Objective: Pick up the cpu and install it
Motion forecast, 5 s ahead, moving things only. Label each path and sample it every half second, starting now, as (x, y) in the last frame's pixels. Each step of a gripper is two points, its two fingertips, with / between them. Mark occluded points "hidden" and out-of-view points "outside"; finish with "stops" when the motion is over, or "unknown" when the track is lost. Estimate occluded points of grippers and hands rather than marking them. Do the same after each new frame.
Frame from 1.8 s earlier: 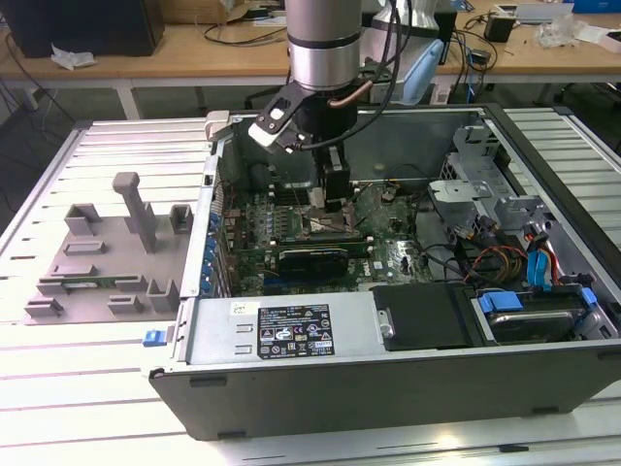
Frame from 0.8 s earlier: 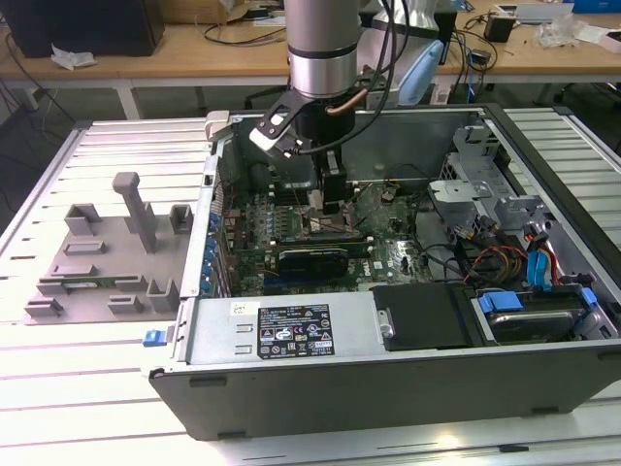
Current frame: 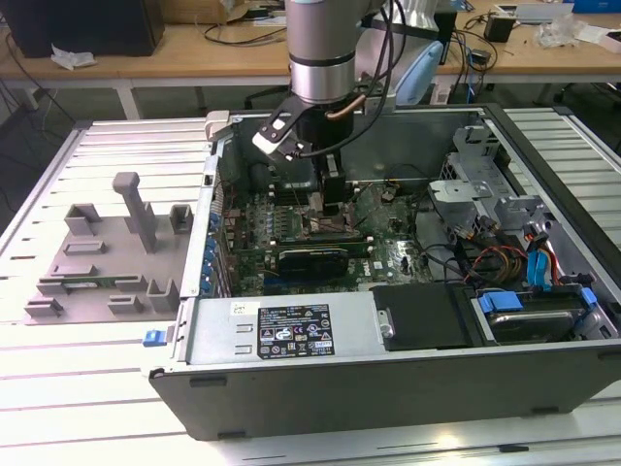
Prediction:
square silver CPU: (328, 202) (329, 206) (329, 210) (330, 213) (330, 213) (330, 215) stops
gripper: (330, 216)/(325, 197) (332, 219)/(327, 200) (334, 224)/(328, 205) (333, 228)/(328, 209) (333, 226)/(328, 208) (332, 228)/(327, 210) stops

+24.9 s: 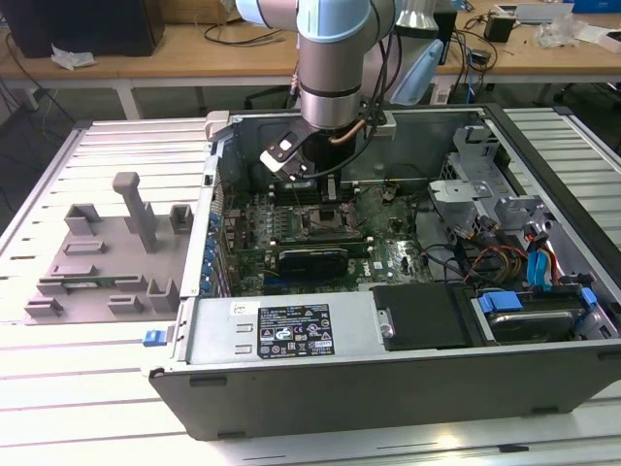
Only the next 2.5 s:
gripper: (326, 220)/(326, 220) (326, 218)/(326, 218) (327, 210)/(327, 210) (327, 201)/(327, 201) stops

